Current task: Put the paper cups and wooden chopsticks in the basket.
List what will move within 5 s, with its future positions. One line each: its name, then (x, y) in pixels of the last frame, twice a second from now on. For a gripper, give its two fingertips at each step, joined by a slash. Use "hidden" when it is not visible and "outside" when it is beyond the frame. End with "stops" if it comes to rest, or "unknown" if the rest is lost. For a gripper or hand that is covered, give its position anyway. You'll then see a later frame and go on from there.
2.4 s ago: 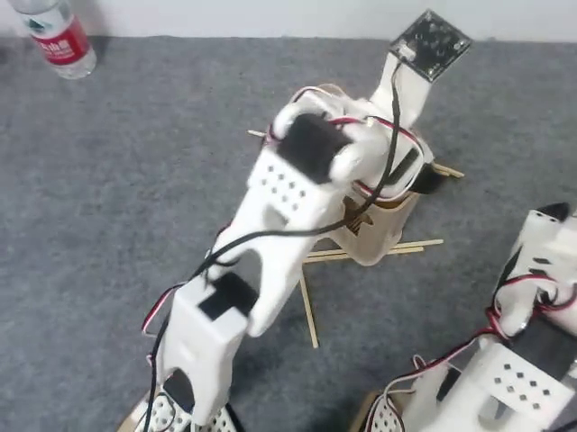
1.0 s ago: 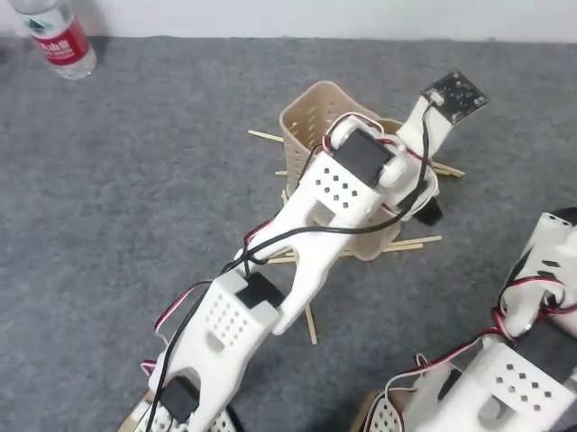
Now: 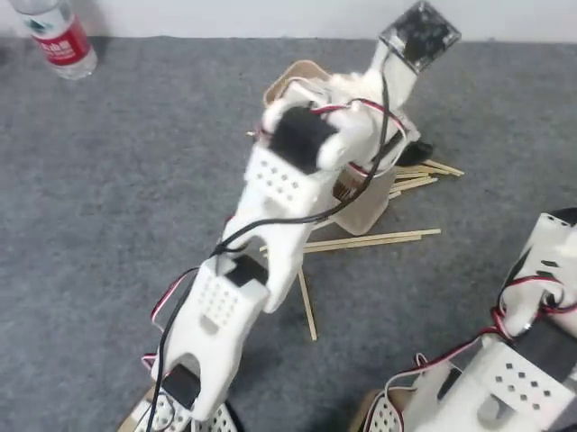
beige perforated basket: (336, 150) (338, 150) (339, 150) (316, 149) (256, 145) (197, 142) (180, 141) stops
stack of brown paper cups: (361, 133) (363, 133) (365, 133) (343, 128) (281, 119) (220, 109) (197, 107) (202, 109) (203, 106) stops
wooden chopstick: (298, 263) (298, 263) (298, 263) (296, 264) (290, 267) (284, 270) stops
left gripper: (397, 153)/(432, 151) (349, 134)/(380, 130) (301, 116)/(328, 110) (247, 105)/(271, 99) (183, 107)/(203, 104) (119, 109)/(136, 109) (96, 125)/(118, 132) (69, 99)/(97, 98) (40, 69)/(63, 50) (60, 95)/(80, 86) (81, 121)/(97, 121)
right gripper: (568, 210)/(575, 212) (566, 210)/(575, 212) (564, 210)/(575, 212) (560, 209)/(572, 211) (552, 208)/(564, 210) (544, 207)/(556, 209) (500, 197)/(512, 199) (391, 194)/(405, 192) (299, 206)/(315, 195) (259, 200)/(277, 184) (219, 193)/(240, 173)

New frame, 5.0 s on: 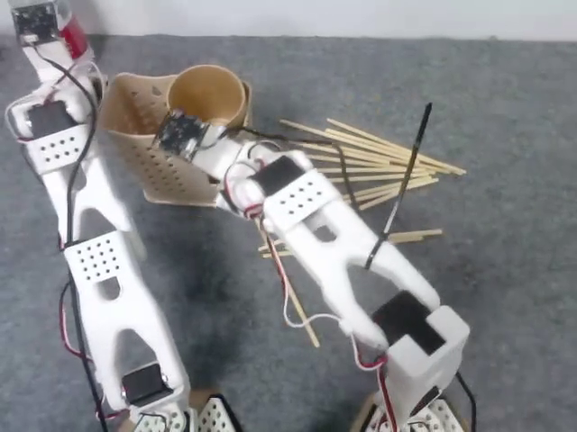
beige perforated basket: (181, 140) (186, 137) (189, 136) (191, 135) (191, 135) (191, 136) (192, 137) (192, 137) (194, 139) (200, 141) (206, 142)
stack of brown paper cups: (206, 106) (213, 97) (215, 94) (216, 93) (216, 93) (217, 95) (217, 95) (218, 96) (222, 97) (233, 94) (243, 90)
left gripper: (81, 121)/(97, 121) (90, 133)/(108, 131) (81, 108)/(104, 102) (68, 74)/(97, 64) (91, 55)/(122, 37) (110, 91)/(154, 77) (116, 100)/(160, 90) (123, 104)/(156, 100) (137, 111)/(155, 108) (154, 119)/(171, 120) (171, 126)/(188, 131)
right gripper: (219, 193)/(240, 173) (238, 175)/(255, 155) (244, 170)/(260, 150) (247, 168)/(263, 149) (250, 168)/(266, 149) (252, 169)/(267, 150) (252, 169)/(267, 150) (250, 169)/(266, 150) (247, 166)/(264, 147) (252, 160)/(267, 142) (256, 153)/(270, 137)

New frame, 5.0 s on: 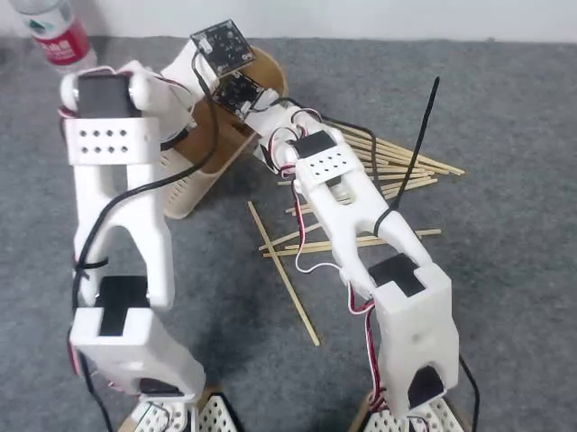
beige perforated basket: (206, 142) (186, 144) (170, 143) (169, 145) (168, 146) (168, 146) (168, 147) (171, 149) (178, 158) stops
stack of brown paper cups: (243, 90) (218, 107) (184, 90) (177, 87) (172, 86) (173, 87) (175, 89) (178, 91) stops
left gripper: (171, 126)/(188, 131) (129, 130)/(145, 137) (97, 128)/(113, 133) (91, 129)/(107, 135) (88, 133)/(107, 142) (98, 148)/(131, 168) (113, 159)/(154, 186) (149, 153)/(179, 169) (162, 139)/(197, 149) (176, 120)/(212, 126) (105, 116)/(132, 112)
right gripper: (256, 153)/(270, 137) (246, 153)/(263, 135) (243, 153)/(261, 135) (293, 152)/(310, 135) (339, 152)/(355, 136) (373, 158)/(389, 141) (400, 164)/(417, 148) (400, 175)/(418, 159) (400, 176)/(418, 160) (397, 196)/(413, 177) (383, 237)/(395, 211)

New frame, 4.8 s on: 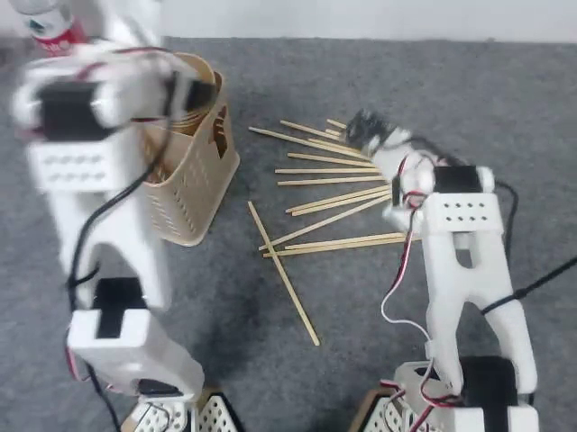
wooden chopstick: (363, 239) (363, 239) (363, 239) (364, 243) (365, 248) (343, 190) (272, 124) (135, 68) (101, 88) (209, 135) (198, 171)
wooden chopstick: (343, 247) (343, 247) (343, 247) (344, 249) (347, 252) (327, 191) (259, 119) (126, 58) (94, 78) (162, 171) (151, 182)
left gripper: (176, 95)/(215, 93) (0, 149)/(9, 141) (15, 179)/(37, 171) (59, 192)/(81, 190) (111, 201)/(129, 207) (132, 210)/(151, 221) (102, 211)/(125, 220) (9, 200)/(40, 198) (0, 229)/(21, 226) (29, 252)/(59, 250) (59, 252)/(85, 251)
right gripper: (391, 225)/(406, 203) (370, 254)/(379, 223) (373, 255)/(379, 225) (377, 255)/(380, 233) (381, 255)/(383, 243) (369, 204)/(371, 193) (294, 141)/(301, 131) (133, 79)/(146, 72) (132, 135)/(142, 128) (160, 164)/(191, 144) (275, 191)/(299, 166)

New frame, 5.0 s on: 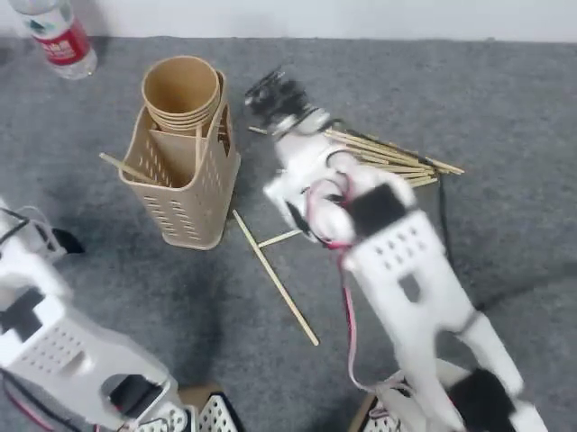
wooden chopstick: (198, 171) (198, 153) (200, 157) stops
wooden chopstick: (276, 277) (276, 277) (275, 277) (214, 204) (154, 131) (126, 104) (164, 155) stops
wooden chopstick: (330, 219) (330, 219) (337, 217) (337, 217) (337, 217) (337, 217) (337, 217) (337, 217) (338, 218) (340, 223) (341, 225)
left gripper: (59, 252)/(85, 251) (41, 266)/(77, 250) (38, 268)/(73, 254) (47, 263)/(76, 253) (56, 257)/(79, 252) (61, 254)/(80, 252) (61, 254)/(80, 252) (68, 254)/(87, 253) stops
right gripper: (275, 191)/(299, 166) (256, 281)/(281, 263) (263, 275)/(272, 267) (208, 208)/(217, 199) (152, 140)/(162, 131) (122, 111)/(136, 100) (140, 137)/(167, 117) (352, 160)/(368, 137) (364, 209)/(370, 182) (366, 212)/(370, 185) (366, 206)/(368, 190)

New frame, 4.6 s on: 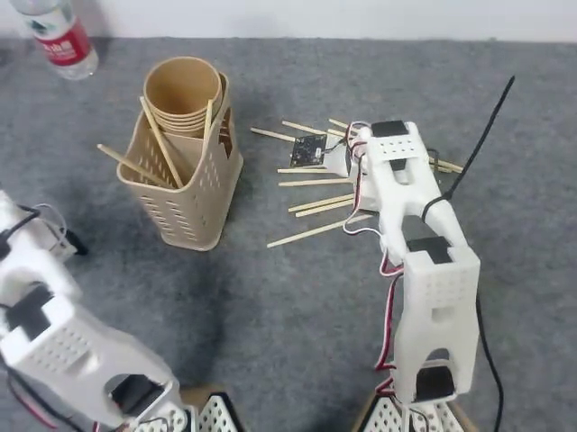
wooden chopstick: (361, 194) (360, 194) (362, 153) (299, 119) (219, 90) (158, 71) (133, 77) (132, 94) (153, 132) (165, 155) (166, 155)
wooden chopstick: (368, 198) (368, 199) (371, 159) (304, 125) (220, 95) (155, 76) (131, 82) (132, 99) (152, 136) (162, 158) (162, 158)
right gripper: (366, 212)/(370, 185) (366, 205)/(367, 191) (373, 163)/(375, 152) (308, 133)/(314, 123) (224, 108)/(235, 99) (154, 84)/(169, 75) (126, 83)/(141, 76) (133, 120)/(153, 106) (160, 132)/(186, 112) (252, 172)/(267, 147) (320, 215)/(325, 184)

